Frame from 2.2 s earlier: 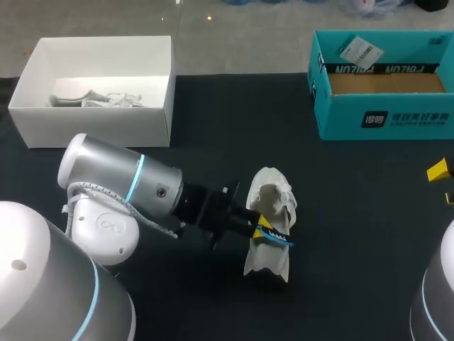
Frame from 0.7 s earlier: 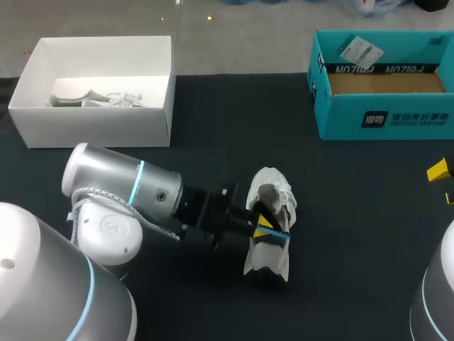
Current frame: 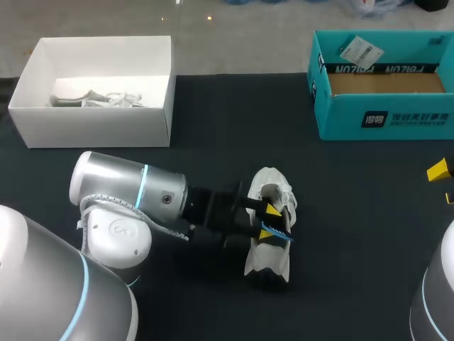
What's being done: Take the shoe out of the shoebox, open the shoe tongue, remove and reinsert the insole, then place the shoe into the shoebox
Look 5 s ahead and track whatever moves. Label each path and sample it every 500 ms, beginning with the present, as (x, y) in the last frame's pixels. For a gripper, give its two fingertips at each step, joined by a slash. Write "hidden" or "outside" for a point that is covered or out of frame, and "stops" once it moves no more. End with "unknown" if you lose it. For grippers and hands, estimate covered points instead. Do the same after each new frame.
robot's left gripper: (280, 217)/(276, 232) (273, 231)/(272, 234) (271, 223)/(270, 225) (276, 222)/(273, 231) (276, 225)/(275, 228) (282, 218)/(278, 231) (274, 229)/(273, 232) (283, 231)/(282, 234) (274, 224)/(272, 231) (278, 235)/(278, 237) (281, 221)/(277, 236)

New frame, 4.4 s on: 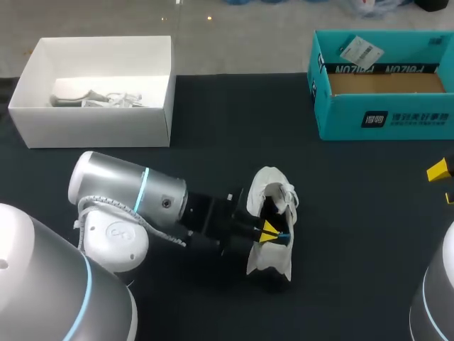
robot's left gripper: (276, 235)/(276, 236) (282, 225)/(279, 235) (274, 229)/(274, 232) (273, 230)/(273, 231) (261, 228)/(260, 229) (260, 226)/(260, 226) (264, 228)/(264, 228) (274, 232)/(274, 232) (273, 248)/(272, 248) (274, 255)/(273, 255) (273, 242)/(272, 242)

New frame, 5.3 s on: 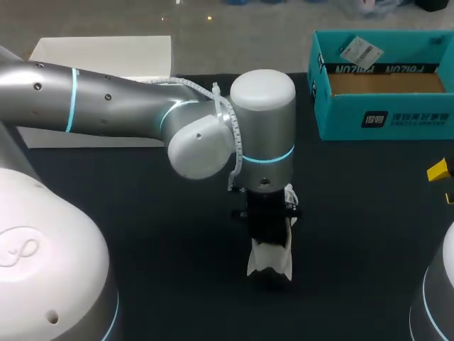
robot's left gripper: (268, 246)/(267, 246) (277, 247)/(276, 247) (277, 262)/(277, 262) (278, 253)/(278, 253) (272, 225)/(272, 225) (273, 219)/(266, 218) (289, 222)/(253, 216) (290, 212)/(252, 206) (285, 191)/(247, 187) (273, 170)/(261, 168) (270, 190)/(269, 190)

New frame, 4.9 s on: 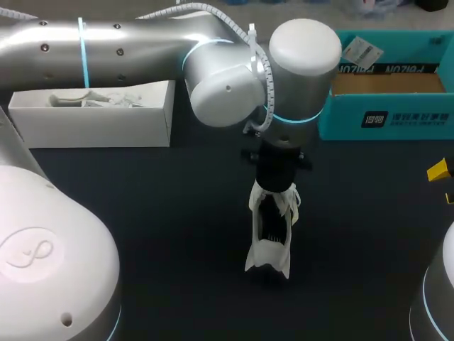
robot's left gripper: (270, 185)/(270, 185) (264, 211)/(264, 211) (268, 188)/(268, 188) (268, 212)/(267, 212) (272, 195)/(272, 195) (276, 216)/(275, 216) (268, 199)/(267, 199) (265, 214)/(265, 214) (271, 209)/(270, 209) (264, 211)/(264, 211) (270, 220)/(270, 221)

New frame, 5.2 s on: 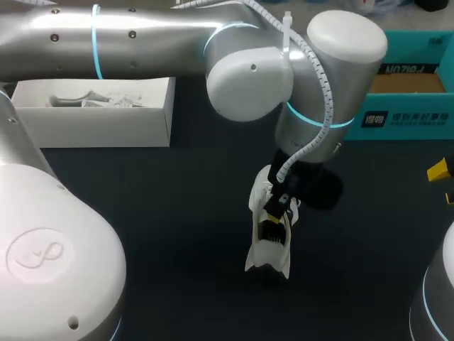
white sneaker: (272, 223) (272, 223) (272, 223) (272, 223) (275, 220) (279, 215) (257, 167) (242, 132) (237, 128) (220, 110) (174, 98)
black and blue insole: (272, 222) (272, 222) (272, 222) (272, 222) (275, 219) (278, 217) (259, 174) (245, 141) (240, 137) (222, 114) (183, 99)
robot's left gripper: (273, 220)/(273, 220) (279, 230)/(279, 234) (276, 233)/(264, 262) (274, 244)/(266, 270) (275, 259)/(270, 279) (271, 266)/(270, 272) (265, 223)/(267, 228) (254, 192)/(256, 197) (252, 193)/(254, 199) (233, 157)/(236, 161) (183, 138)/(185, 141)

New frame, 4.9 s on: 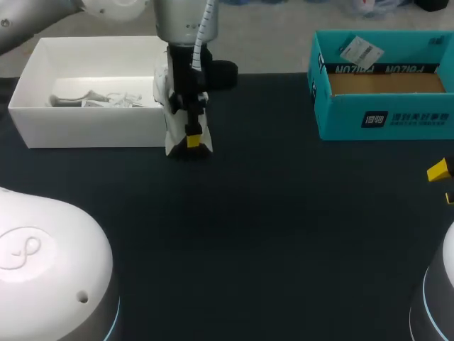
white sneaker: (183, 99) (139, 94) (118, 82) (98, 71) (83, 62) (65, 50) (39, 35) (33, 26) (35, 16) (36, 15) (39, 14)
robot's left gripper: (191, 142)/(193, 145) (137, 121)/(137, 124) (90, 103)/(90, 106) (73, 88)/(72, 90) (74, 87)/(73, 90) (49, 73)/(48, 76) (16, 59)/(14, 62) (5, 49)/(2, 52) (14, 38)/(12, 40) (16, 37)/(14, 38) (15, 31)/(11, 33)

